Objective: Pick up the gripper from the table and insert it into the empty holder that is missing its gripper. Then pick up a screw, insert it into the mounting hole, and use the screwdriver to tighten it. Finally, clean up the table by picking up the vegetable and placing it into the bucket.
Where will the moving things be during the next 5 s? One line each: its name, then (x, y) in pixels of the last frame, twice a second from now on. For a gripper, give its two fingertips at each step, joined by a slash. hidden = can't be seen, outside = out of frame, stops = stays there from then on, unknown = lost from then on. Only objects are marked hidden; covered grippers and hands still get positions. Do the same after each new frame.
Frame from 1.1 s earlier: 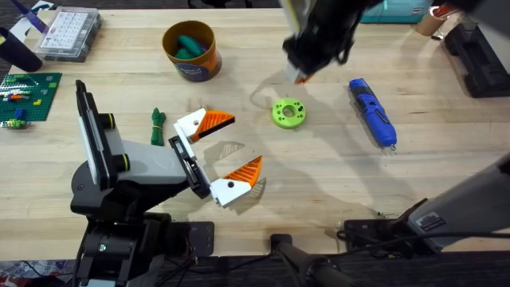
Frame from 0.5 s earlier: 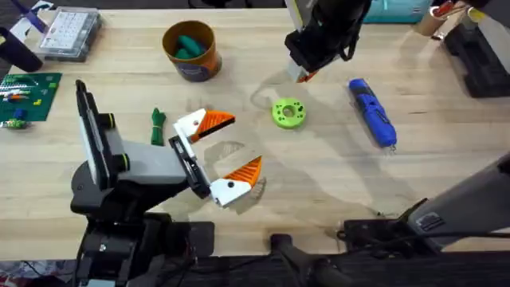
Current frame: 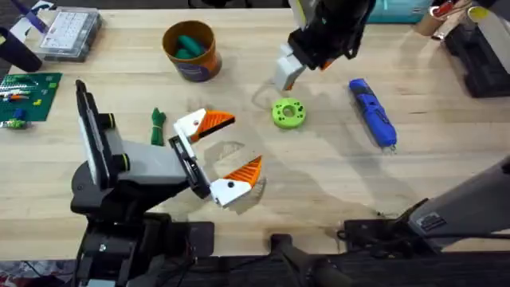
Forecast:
robot's right gripper: (288, 87)/(319, 69) (289, 91)/(324, 72) (294, 104)/(323, 90) (293, 108)/(316, 99) (293, 108)/(313, 101) (293, 110)/(309, 104) (296, 108)/(306, 105) (297, 108)/(305, 106) (298, 110)/(304, 108) stops

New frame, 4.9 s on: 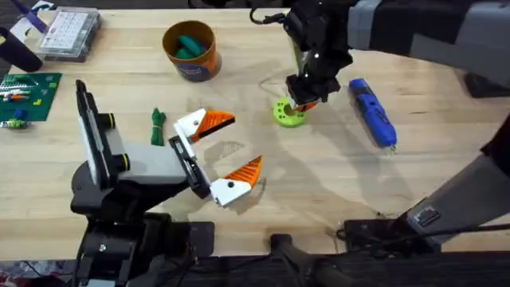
small black screw: (300, 110) (306, 101) (321, 83) (317, 68) (305, 64) hidden hidden hidden hidden hidden hidden
robot's right gripper: (301, 108)/(301, 108) (305, 106)/(305, 106) (329, 75)/(329, 75) (324, 57)/(324, 57) (311, 60)/(311, 60) (304, 41)/(304, 41) (254, 55)/(254, 55) (235, 68)/(235, 68) (209, 75)/(209, 75) (203, 93)/(203, 93) (205, 106)/(205, 106)

